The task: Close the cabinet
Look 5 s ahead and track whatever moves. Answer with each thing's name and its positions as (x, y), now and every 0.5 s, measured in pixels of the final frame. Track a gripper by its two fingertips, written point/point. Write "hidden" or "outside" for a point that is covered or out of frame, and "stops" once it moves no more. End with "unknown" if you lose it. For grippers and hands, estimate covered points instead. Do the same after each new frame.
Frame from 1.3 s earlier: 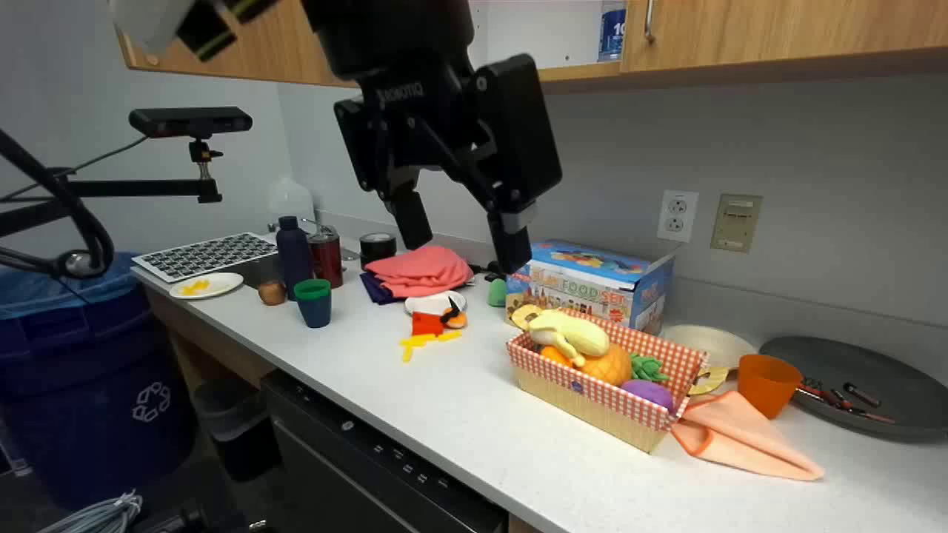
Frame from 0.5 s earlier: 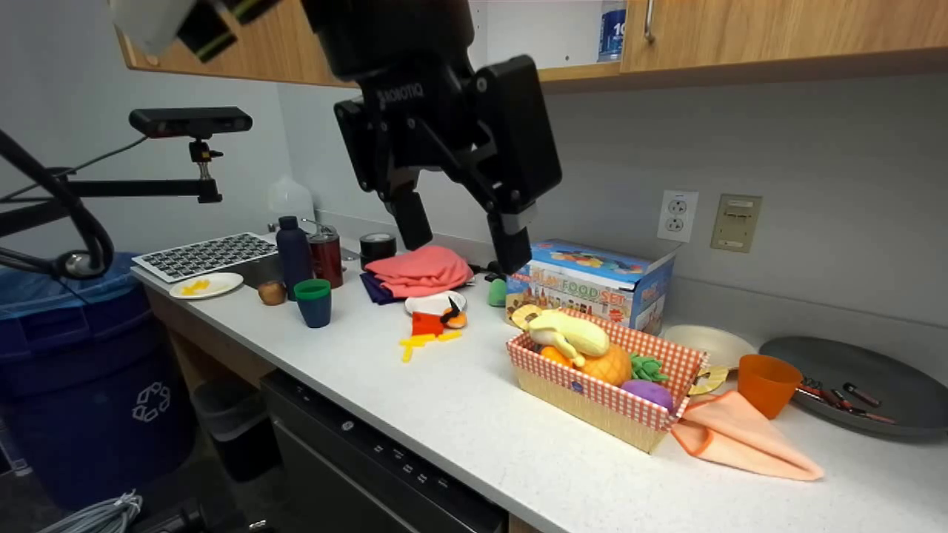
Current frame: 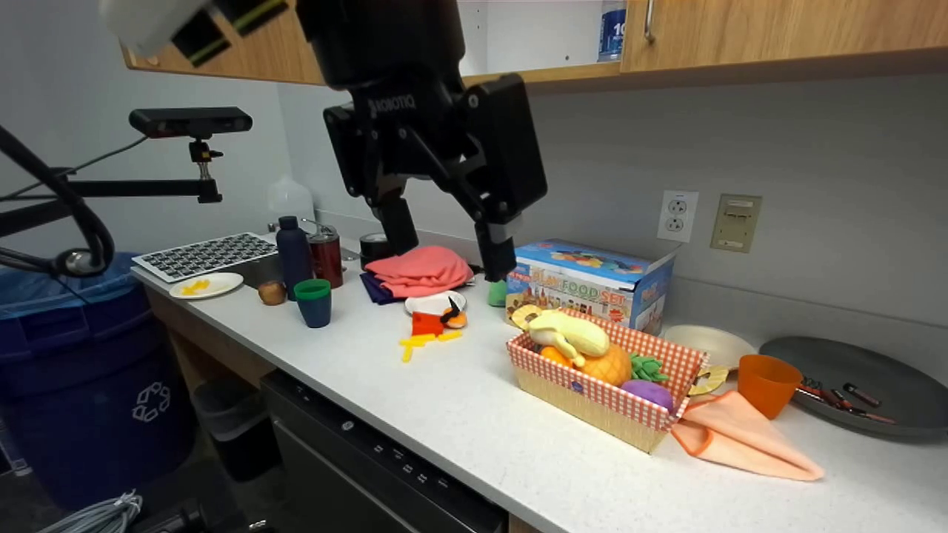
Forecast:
black robot gripper: (404, 249)/(501, 275) (413, 212)/(512, 225) (421, 175)/(523, 175) (433, 139)/(535, 127) (444, 122)/(542, 107) (383, 105)/(475, 89) (252, 54)/(342, 36) (173, 21)/(266, 7) outside outside outside

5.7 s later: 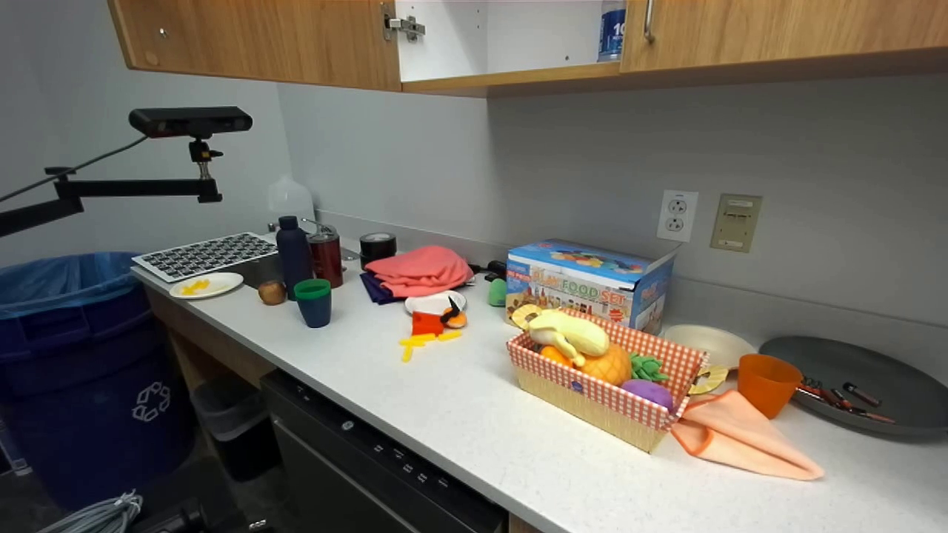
wooden cabinet door: (261, 40) (258, 40) (263, 40) (308, 39) (360, 39) (399, 38) (388, 38) (392, 38) stops
black robot gripper: outside outside outside outside outside outside (357, 36)/(436, 0) (306, 57)/(391, 31) (290, 59)/(380, 38) (284, 59)/(379, 38) (294, 48)/(391, 26)

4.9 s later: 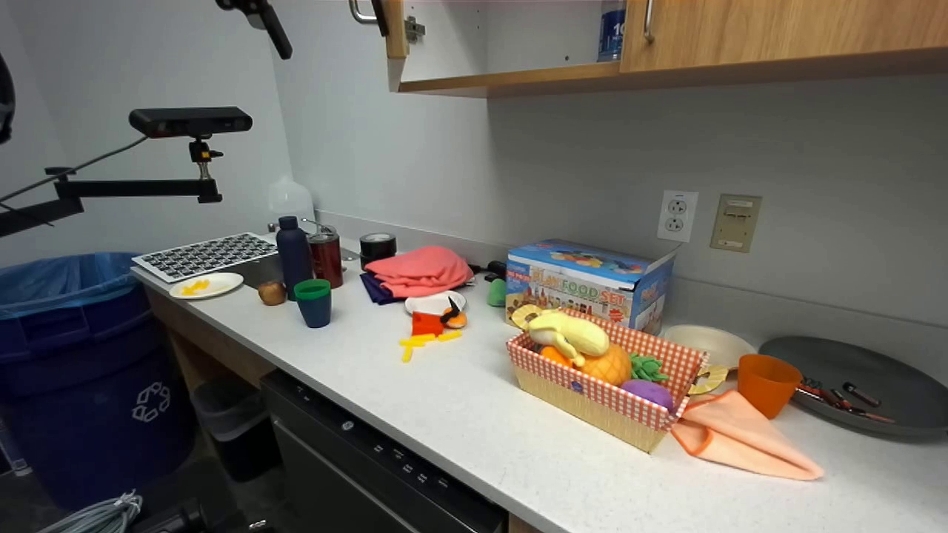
wooden cabinet door: (396, 38) (407, 37) (421, 37) (430, 37) stops
black robot gripper: (287, 56)/(385, 34) (314, 26)/(409, 2) outside outside (381, 1)/(467, 0) (381, 3)/(467, 0) outside outside outside outside outside

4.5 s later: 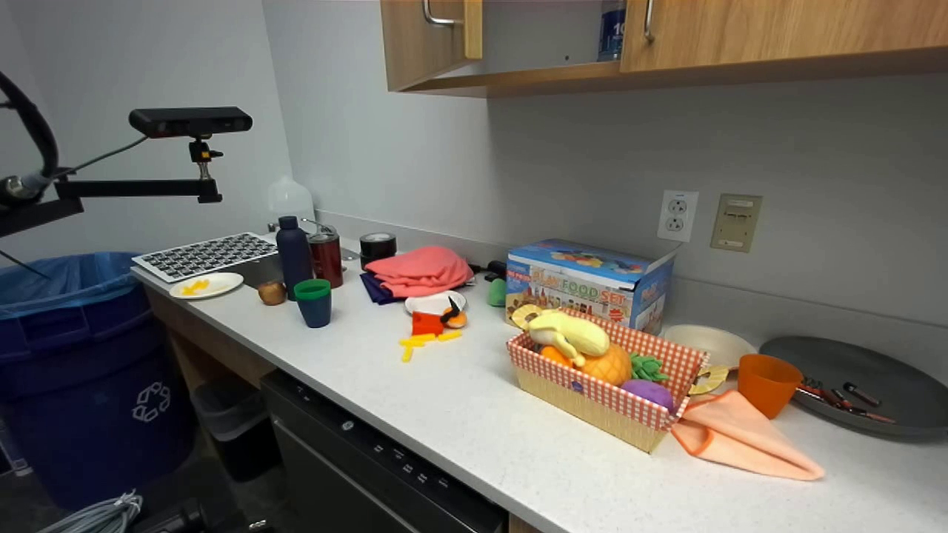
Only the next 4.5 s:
wooden cabinet door: (430, 37) (432, 37) (433, 37) (444, 37) (464, 38) (492, 40) stops

